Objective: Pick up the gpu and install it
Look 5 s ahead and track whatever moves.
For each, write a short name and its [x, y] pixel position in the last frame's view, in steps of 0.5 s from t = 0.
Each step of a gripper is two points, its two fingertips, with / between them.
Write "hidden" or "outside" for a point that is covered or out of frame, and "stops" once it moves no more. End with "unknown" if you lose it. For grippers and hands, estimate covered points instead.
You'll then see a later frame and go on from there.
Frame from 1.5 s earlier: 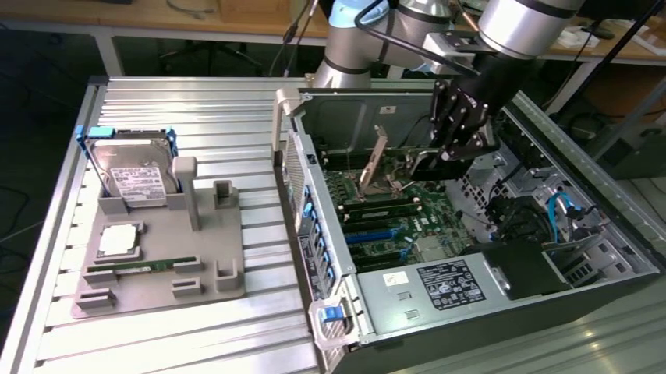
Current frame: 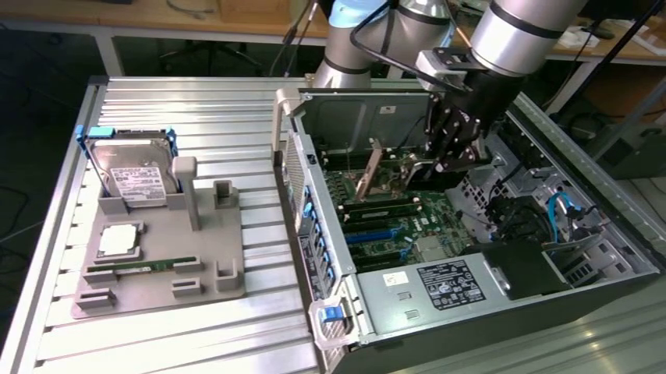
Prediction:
graphics card with metal bracket: [411, 178] [409, 182] [407, 186] [407, 188] [407, 188] [407, 189] [406, 192] [405, 195] [403, 199] [402, 202] [401, 204]
gripper: [427, 166]/[431, 175] [425, 171]/[430, 180] [424, 175]/[429, 184] [424, 177]/[428, 186] [424, 177]/[428, 186] [424, 178]/[428, 187] [423, 181]/[427, 190] [421, 184]/[426, 194] [420, 188]/[425, 198] [420, 192]/[424, 202] [419, 196]/[424, 205]

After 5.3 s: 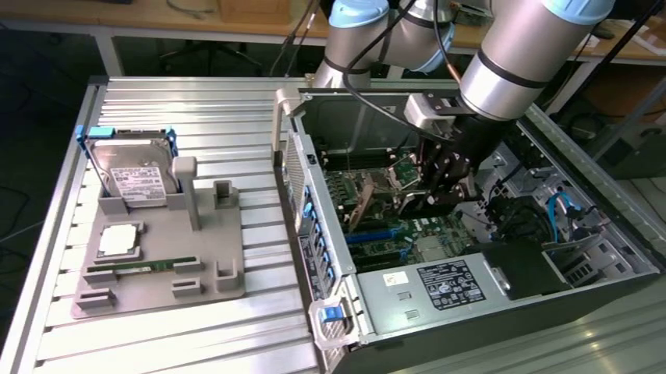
graphics card with metal bracket: [401, 206] [401, 206] [401, 206] [401, 206] [399, 208] [395, 211] [389, 215] [381, 218] [377, 218] [373, 219] [370, 221]
gripper: [419, 196]/[424, 205] [419, 196]/[423, 205] [418, 196]/[423, 206] [418, 196]/[423, 206] [416, 198]/[421, 208] [412, 203]/[416, 212] [406, 206]/[410, 215] [397, 209]/[401, 219] [392, 209]/[396, 219] [387, 211]/[391, 220] [384, 211]/[388, 221]

